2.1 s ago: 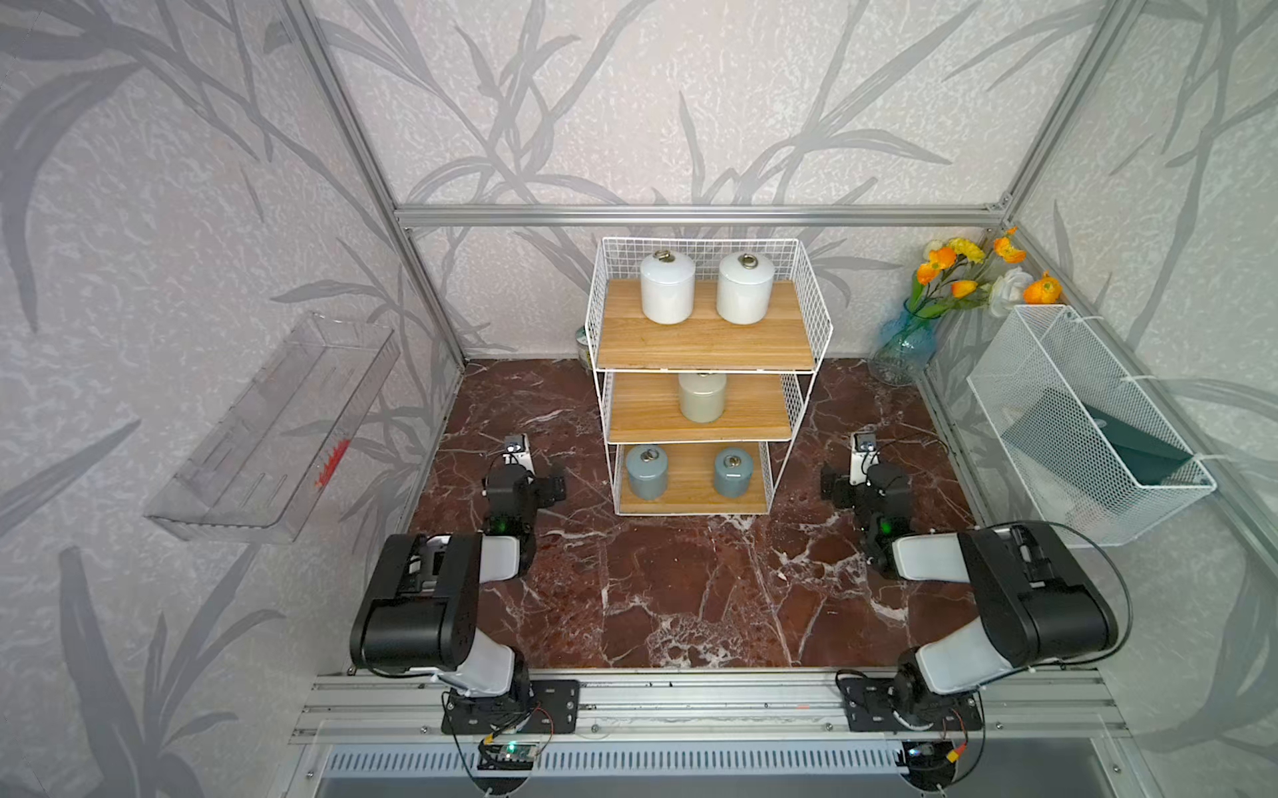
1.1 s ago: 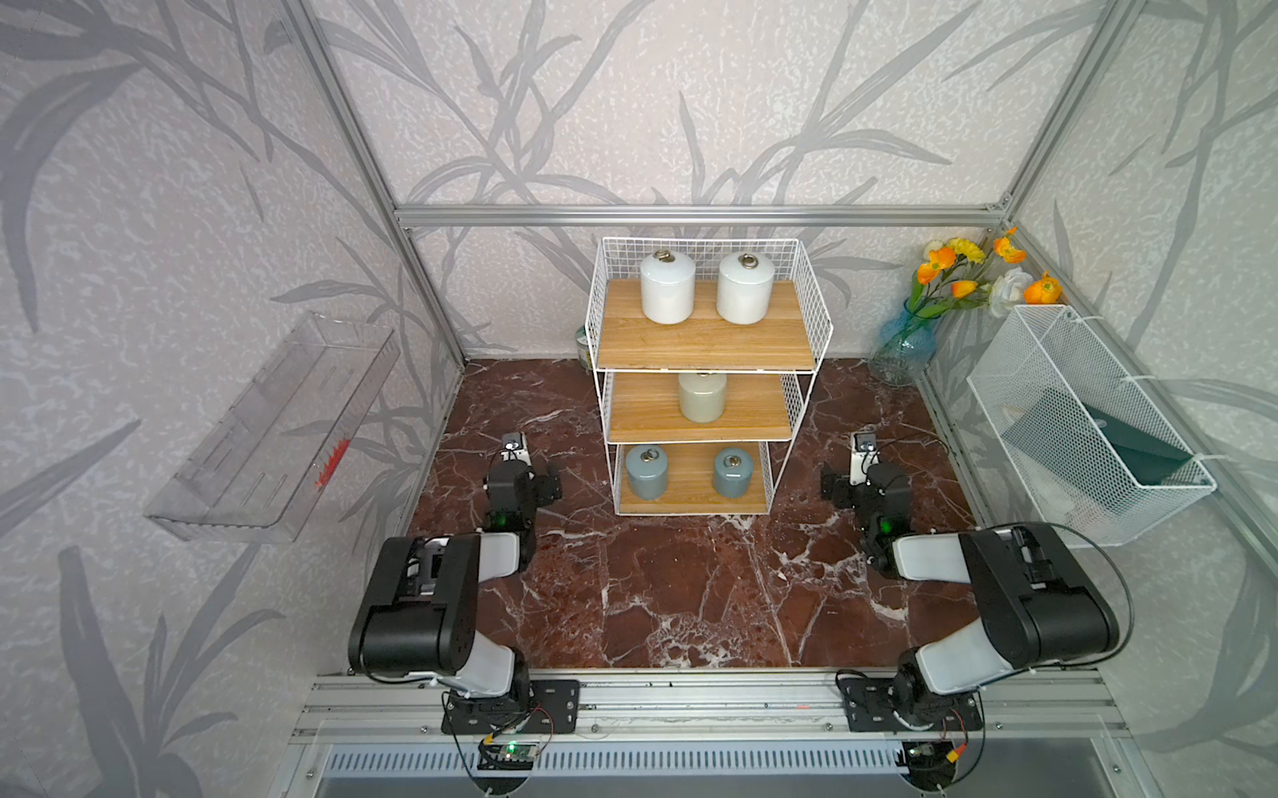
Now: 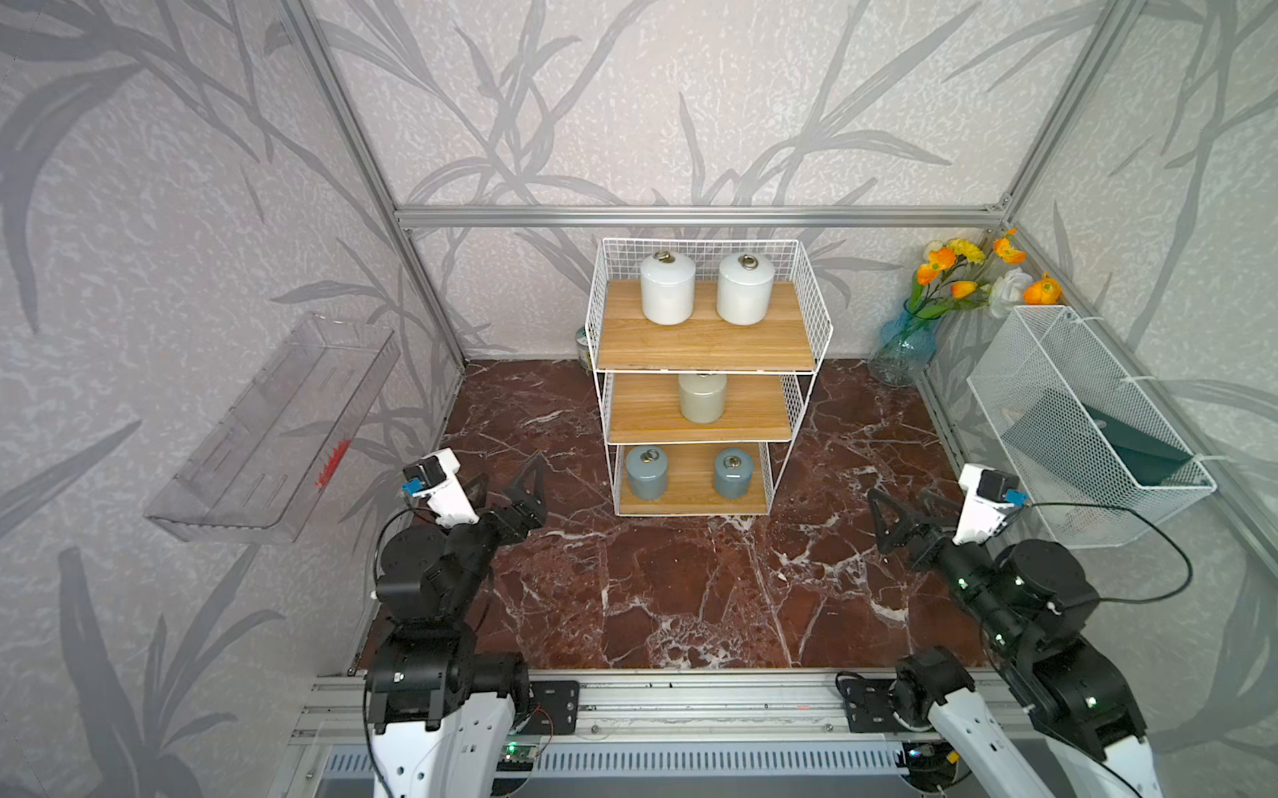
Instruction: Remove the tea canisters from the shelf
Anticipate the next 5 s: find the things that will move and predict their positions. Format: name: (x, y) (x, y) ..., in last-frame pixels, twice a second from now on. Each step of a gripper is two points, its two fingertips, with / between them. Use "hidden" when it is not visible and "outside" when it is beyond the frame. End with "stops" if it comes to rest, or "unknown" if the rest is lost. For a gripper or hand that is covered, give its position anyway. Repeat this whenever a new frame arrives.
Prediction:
robot's left gripper: (488, 473)/(538, 461) (516, 475)/(563, 465) (552, 472)/(603, 475) (575, 460)/(629, 474) (576, 453)/(631, 466) (574, 453)/(630, 465) (569, 454)/(625, 466) (567, 458)/(623, 469) stops
robot's right gripper: (867, 490)/(914, 491) (752, 535)/(800, 504) (704, 504)/(763, 474) (697, 469)/(760, 451) (674, 441)/(736, 424) (686, 417)/(745, 404) (677, 408)/(734, 397) (669, 402)/(727, 391) (669, 386)/(727, 378) stops

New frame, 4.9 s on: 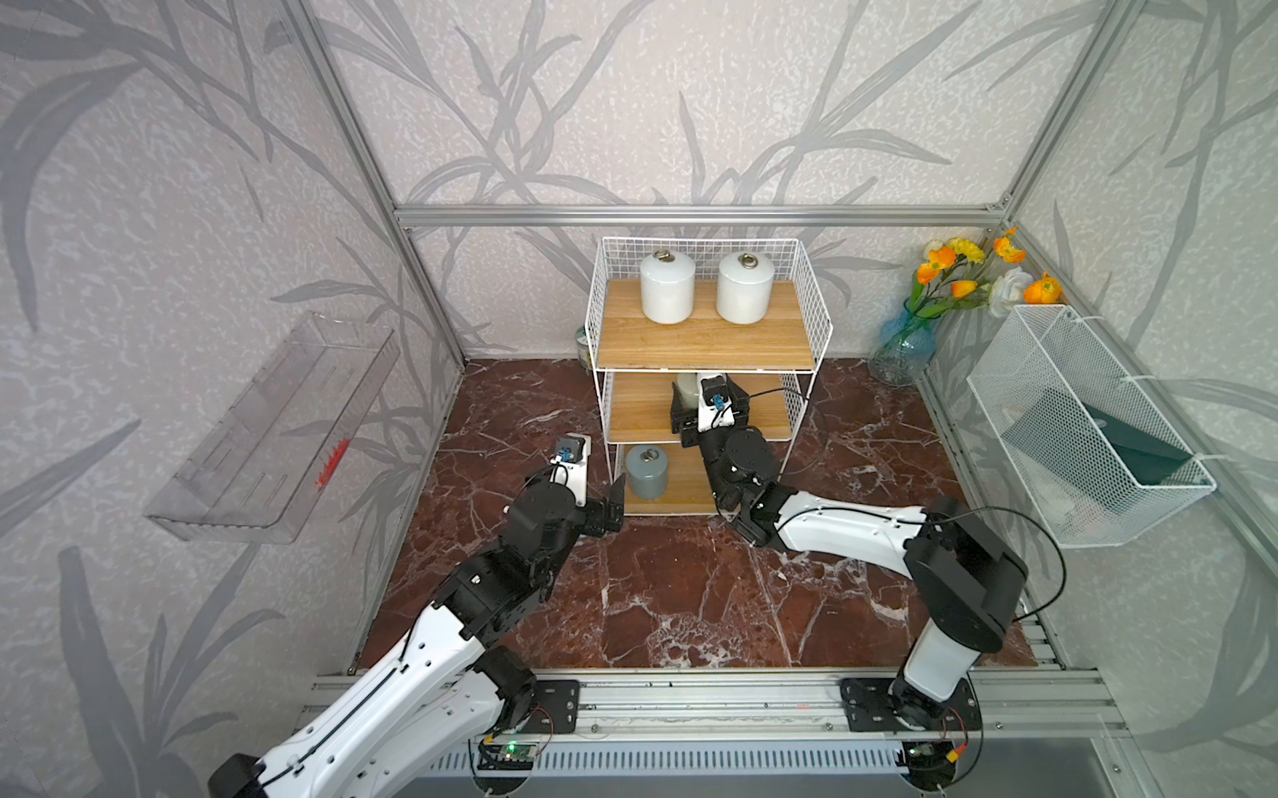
cream tea canister: (701, 387) (712, 405) (703, 480) (700, 544) (693, 547) (685, 551) stops
robot's right gripper: (675, 384)/(720, 374) (689, 404)/(734, 385) (671, 508)/(702, 476) (675, 562)/(701, 533) (658, 560)/(681, 527) (656, 568)/(682, 524) (670, 522)/(707, 486) (683, 479)/(731, 456) (690, 465)/(738, 448) (709, 455)/(757, 443) (708, 454)/(757, 447)

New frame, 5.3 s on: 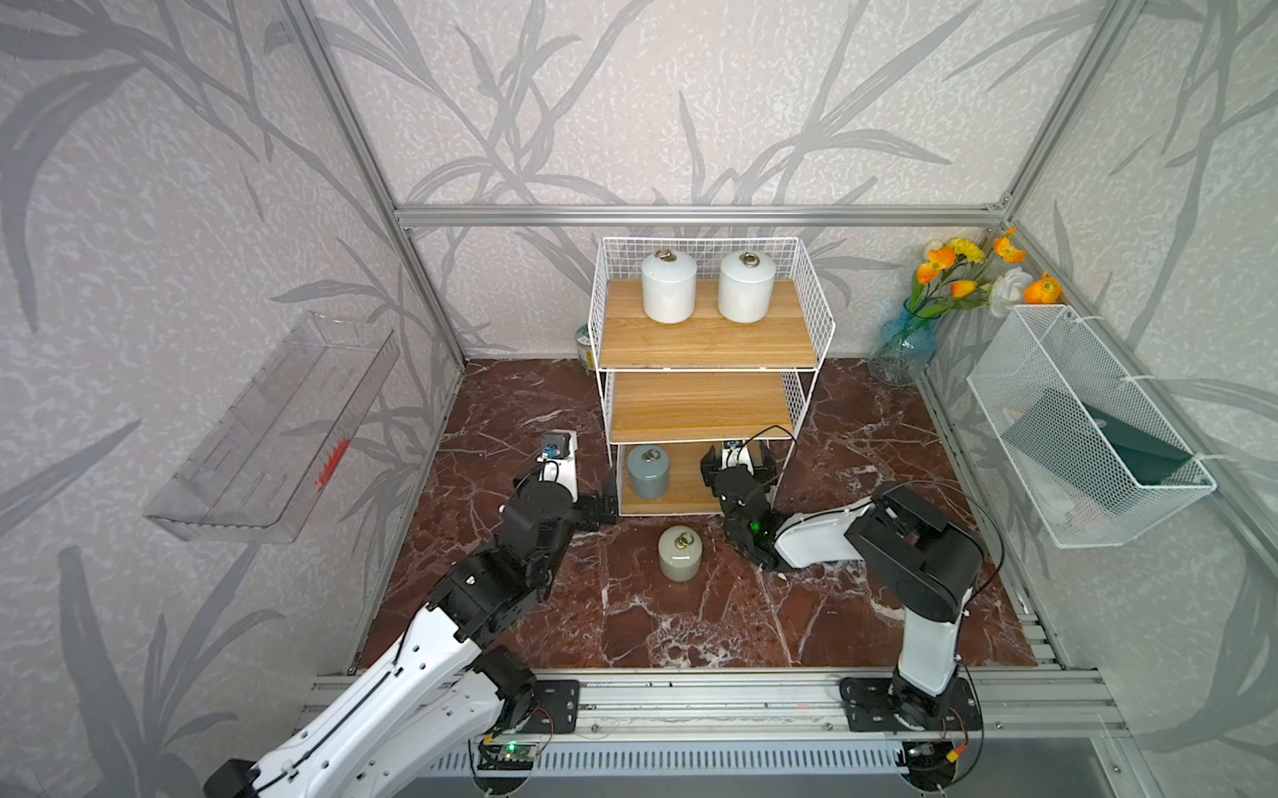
blue tea canister: (737, 463) (741, 464) (741, 466) (734, 470) (727, 475) (728, 475) (730, 474) (732, 473) (731, 473) (730, 478) (740, 511)
robot's right gripper: (716, 446)/(761, 441) (724, 448)/(762, 446) (719, 458)/(752, 454) (713, 469)/(743, 461) (701, 482)/(733, 468) (706, 478)/(752, 461) (696, 464)/(739, 450) (700, 466)/(742, 454) (704, 468)/(742, 458) (704, 478)/(740, 465) (724, 501)/(762, 483)

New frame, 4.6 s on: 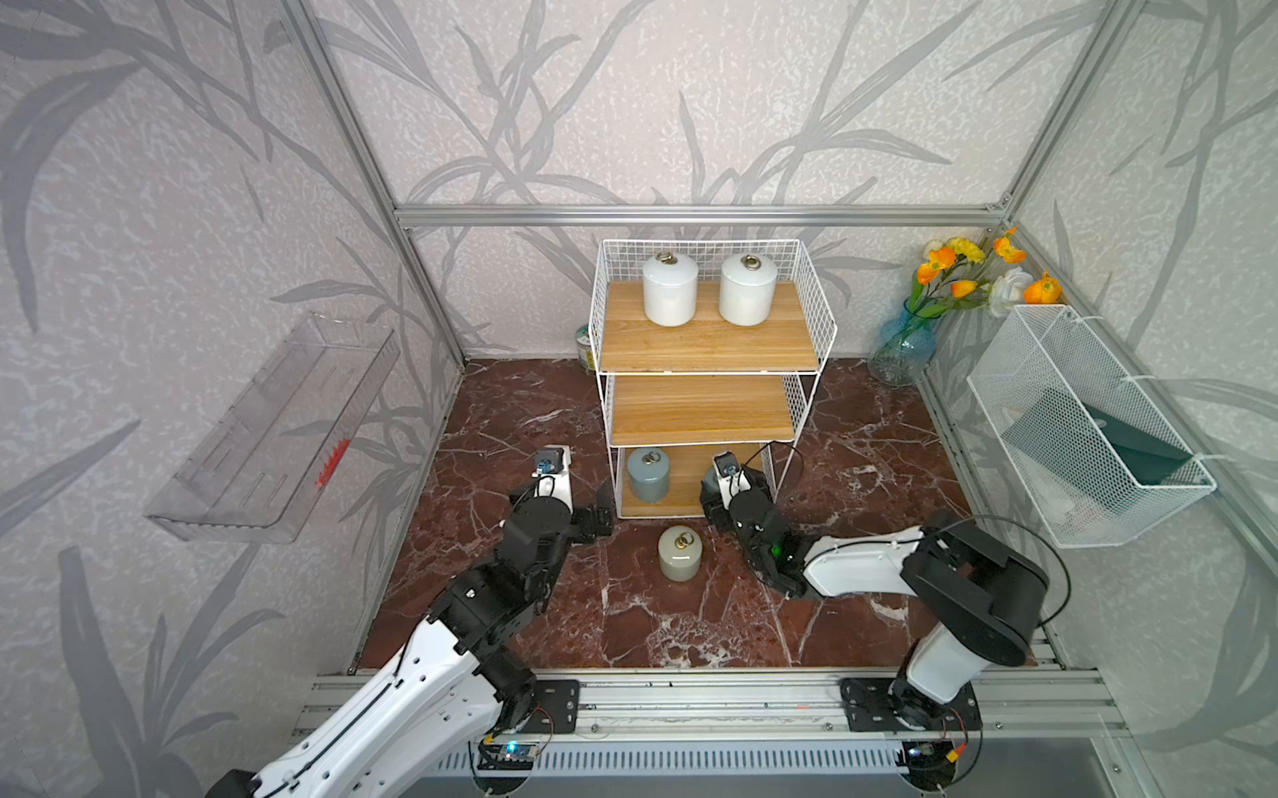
blue tea canister: (729, 481) (743, 519) (747, 557) (741, 561) (741, 561) hidden hidden (741, 561) stops
robot's right gripper: (704, 482)/(740, 467) (723, 521)/(760, 501) (728, 557)/(763, 535) (720, 560)/(758, 538) (712, 561)/(756, 534) (676, 527)/(722, 494) (646, 500)/(690, 471) (640, 483)/(683, 456) (625, 481)/(666, 453) (630, 470)/(667, 447) (629, 467)/(663, 446)

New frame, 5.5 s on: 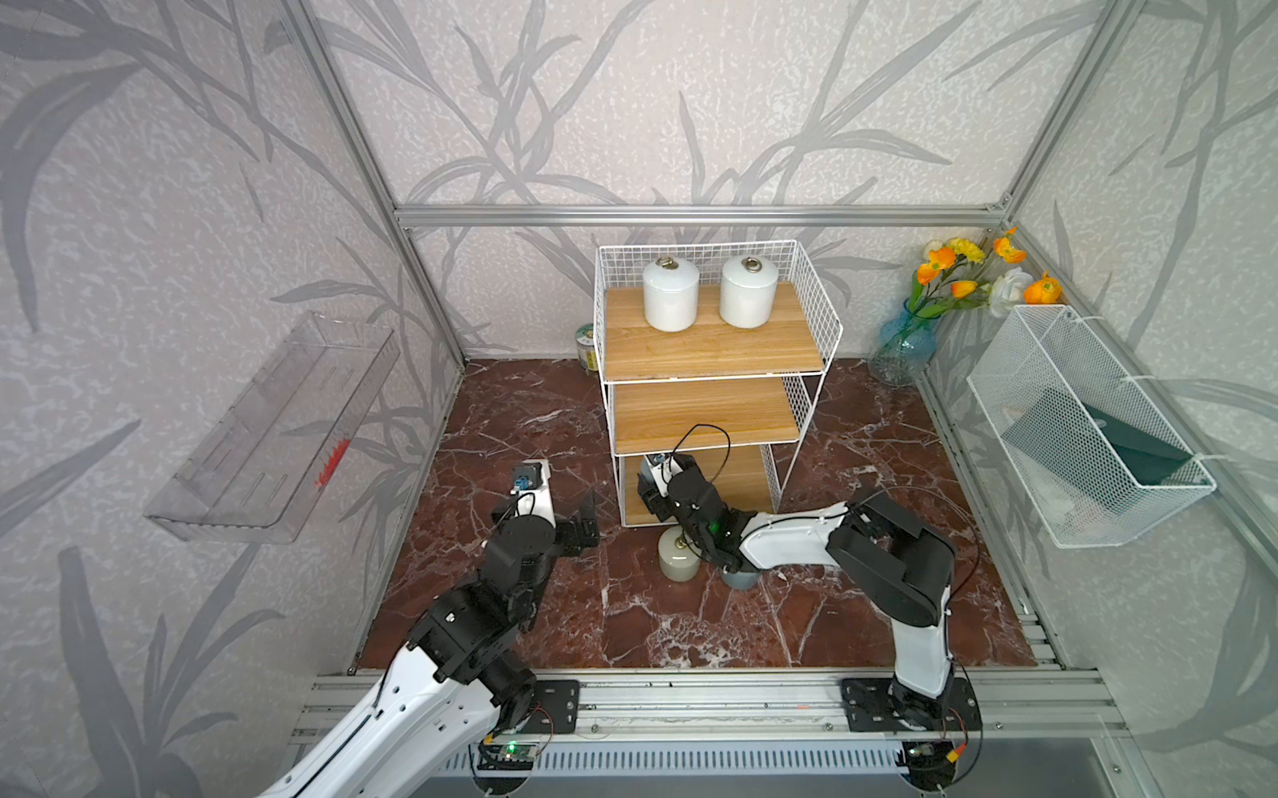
blue tea canister: (655, 477) (654, 482) (653, 485) (653, 485) (653, 485) (653, 485) (653, 485) (651, 478) (647, 462) (643, 449) (643, 449)
robot's left gripper: (533, 492)/(593, 491) (534, 494)/(592, 492) (533, 497)/(592, 496) (534, 499)/(593, 498) (536, 500)/(594, 499) (566, 505)/(615, 509) (595, 493)/(633, 498) (616, 476)/(626, 475) (609, 453)/(615, 452) (588, 439)/(614, 437) (607, 478)/(640, 484)
robot's right gripper: (639, 476)/(669, 456) (635, 491)/(670, 465) (635, 493)/(671, 467) (638, 492)/(669, 469) (642, 510)/(675, 483) (689, 494)/(730, 468) (751, 508)/(796, 485) (756, 519)/(799, 496) (765, 525)/(808, 504) stops

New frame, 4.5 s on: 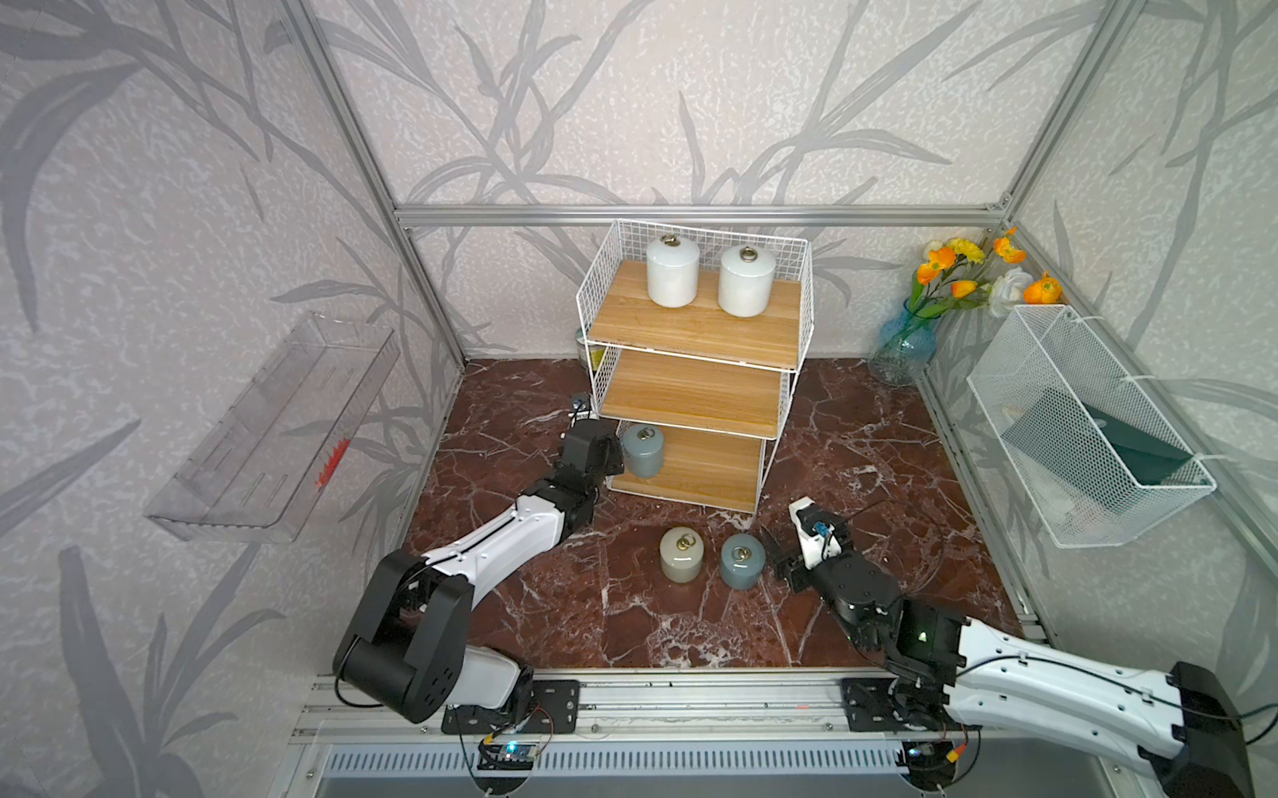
blue tea canister: (643, 449) (643, 449) (643, 449) (643, 449) (645, 446) (652, 442) (661, 441) (668, 440) (675, 439) (686, 437) (698, 435)
robot's left gripper: (591, 438)/(612, 435) (603, 474)/(637, 479) (612, 497)/(648, 505) (635, 470)/(669, 479) (627, 455)/(660, 460) (637, 448)/(669, 453) (654, 439)/(685, 445) (664, 447)/(694, 454) (662, 442)/(694, 445) (679, 429)/(712, 437) (691, 430)/(723, 441)

